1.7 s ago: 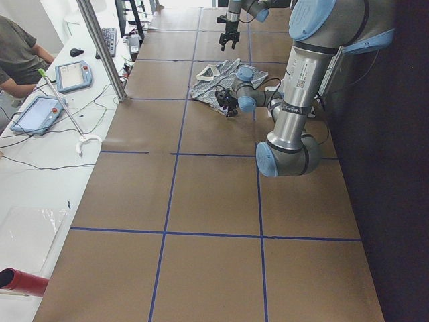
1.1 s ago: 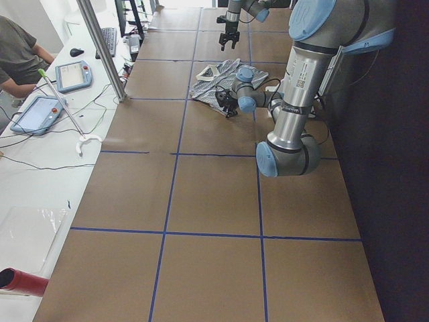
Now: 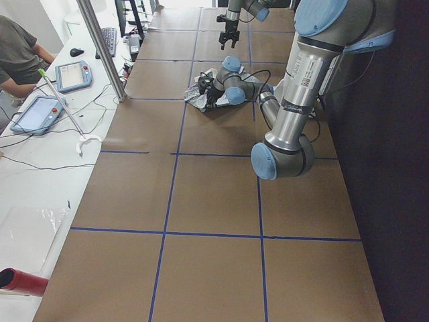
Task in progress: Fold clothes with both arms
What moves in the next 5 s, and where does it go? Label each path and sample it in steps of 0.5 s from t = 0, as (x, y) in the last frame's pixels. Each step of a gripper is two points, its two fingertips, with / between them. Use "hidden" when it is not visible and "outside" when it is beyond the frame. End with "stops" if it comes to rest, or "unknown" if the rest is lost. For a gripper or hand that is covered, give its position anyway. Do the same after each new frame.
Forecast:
striped shirt: (220, 90) (210, 96) (202, 101) (199, 102) (196, 103) stops
robot's left gripper: (208, 108)/(208, 108) (172, 104)/(172, 104) (151, 105)/(151, 101) (159, 108)/(160, 100) (172, 116)/(173, 108) (175, 121)/(176, 112) (175, 123)/(176, 114) (176, 124)/(176, 115) stops
robot's right gripper: (223, 52)/(233, 50) (221, 50)/(231, 49) (218, 48)/(227, 47) (218, 62)/(227, 60) (227, 84)/(231, 76) (229, 97)/(229, 87) (230, 97)/(229, 86) (233, 97)/(231, 85) (235, 86)/(232, 75) (234, 83)/(231, 72) (228, 92)/(225, 81)

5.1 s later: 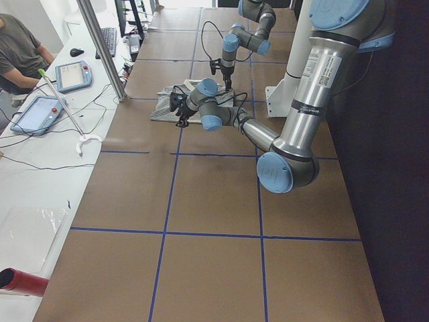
robot's right gripper: (227, 92)/(225, 82) (226, 93)/(225, 87) (226, 94)/(224, 89) (224, 93)/(224, 92) (223, 90)/(223, 90) (227, 87)/(227, 86) (229, 88)/(228, 85) (224, 90)/(221, 80) (214, 91)/(212, 80) (209, 92)/(207, 82) (205, 84)/(203, 74)

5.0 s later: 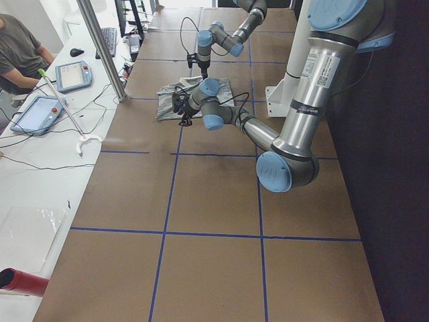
robot's left gripper: (180, 125)/(180, 115) (180, 125)/(180, 115) (181, 125)/(181, 115) (184, 120)/(184, 110) (187, 118)/(186, 108) stops
robot's right gripper: (205, 85)/(203, 75) (205, 76)/(203, 66) (195, 80)/(194, 70) (188, 90)/(188, 80) (188, 93)/(187, 82) (186, 90)/(185, 79) (180, 81)/(178, 70) (180, 79)/(180, 69) (202, 80)/(206, 72) (213, 83)/(219, 77) (218, 86)/(224, 80)

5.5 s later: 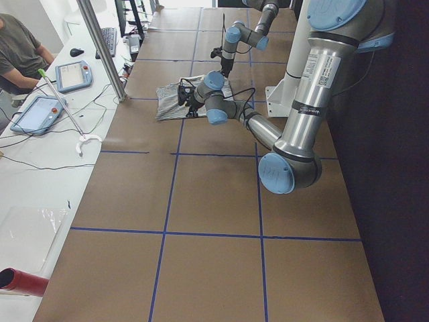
robot's left gripper: (187, 117)/(187, 107) (187, 117)/(187, 107) (187, 117)/(187, 108) (187, 117)/(187, 108) (188, 114)/(187, 104) (201, 109)/(199, 99) (227, 110)/(224, 101) (243, 114)/(239, 105) (244, 117)/(240, 110) stops
robot's right gripper: (221, 85)/(227, 79) (224, 86)/(229, 81) (225, 86)/(229, 82) (227, 85)/(227, 84) (228, 83)/(228, 82) (232, 83)/(233, 83) stops

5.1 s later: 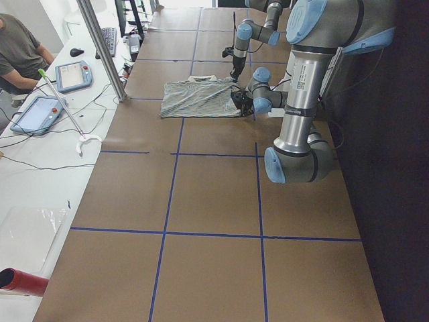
robot's left gripper: (242, 116)/(239, 110) (241, 116)/(239, 111) (240, 115)/(240, 114) (240, 109)/(240, 109) (246, 92)/(246, 92) (226, 91)/(226, 90) (208, 95)/(208, 95) (183, 109)/(183, 109) (172, 113)/(171, 105) (184, 109)/(183, 104) (179, 129)/(179, 129)
robot's right gripper: (235, 83)/(236, 83) (235, 83)/(236, 83) (236, 83)/(236, 83) (235, 83)/(236, 83) (242, 72)/(242, 71) (227, 68)/(227, 68) (206, 72)/(206, 72) (183, 81)/(184, 80) (168, 73)/(175, 68) (177, 63)/(184, 57) (185, 43)/(188, 37)

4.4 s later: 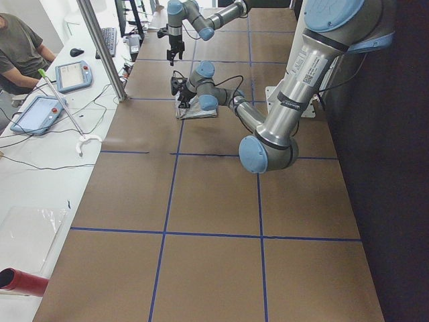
robot's left gripper: (181, 109)/(181, 101) (182, 123)/(182, 123) (158, 163)/(161, 159) (143, 212)/(154, 193) (157, 225)/(166, 202) (167, 219)/(175, 196) (170, 218)/(178, 195) (172, 223)/(179, 199) (175, 224)/(182, 201) (177, 228)/(183, 204) (179, 232)/(185, 208)
robot's right gripper: (174, 66)/(182, 61) (184, 47)/(188, 41) (190, 25)/(191, 18) (206, 11)/(206, 5) (212, 11)/(212, 5) (212, 11)/(212, 5) (214, 12)/(213, 6) (213, 12)/(212, 6) stops

